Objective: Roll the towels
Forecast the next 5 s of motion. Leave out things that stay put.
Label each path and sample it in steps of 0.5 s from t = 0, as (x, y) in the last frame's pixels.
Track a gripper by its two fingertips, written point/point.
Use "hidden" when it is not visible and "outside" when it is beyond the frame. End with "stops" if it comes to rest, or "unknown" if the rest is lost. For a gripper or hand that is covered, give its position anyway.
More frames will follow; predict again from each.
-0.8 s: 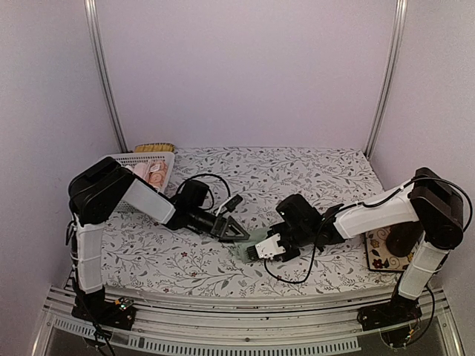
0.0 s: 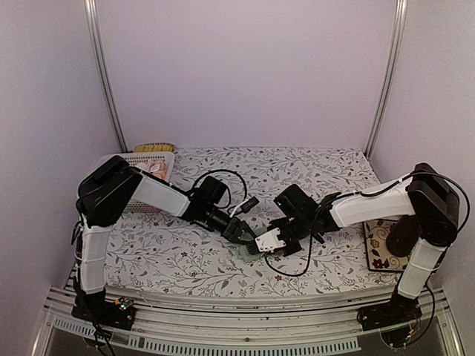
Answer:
green rolled panda towel: (263, 246) (263, 247) (262, 246) (261, 246) (259, 233) (258, 216) (213, 170) (153, 151) (126, 163) (123, 172) (123, 174)
robot's left gripper: (253, 241)/(259, 244) (257, 243)/(262, 248) (258, 244)/(262, 251) (258, 247)/(259, 248) (255, 247)/(257, 249) (256, 221)/(259, 223) (220, 168)/(224, 169) (150, 154)/(154, 154) (118, 162)/(121, 162) (125, 172)/(128, 171) (123, 174)/(127, 172)
robot's right gripper: (266, 250)/(265, 246) (265, 248)/(263, 245) (264, 247)/(263, 244) (266, 249)/(263, 242) (273, 245)/(269, 217) (290, 204)/(307, 177) (291, 201)/(313, 180) (279, 210)/(302, 192) (268, 222)/(289, 203) stops

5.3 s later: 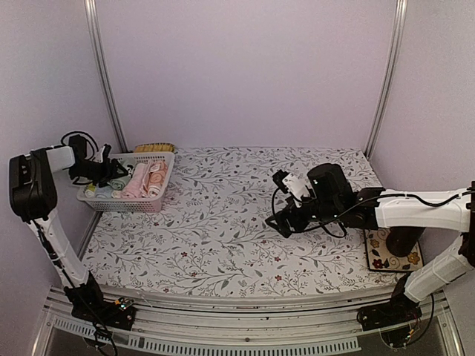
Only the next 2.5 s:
robot's left gripper: (117, 180)/(127, 173) (101, 173)/(118, 164) (78, 145)/(100, 135) (119, 140)/(144, 138) (160, 189)/(185, 196) (155, 185)/(182, 192)
robot's right gripper: (266, 222)/(286, 202) (265, 221)/(285, 201) (268, 218)/(289, 198) (285, 205)/(311, 190) (318, 172)/(346, 170) (328, 171)/(355, 170)

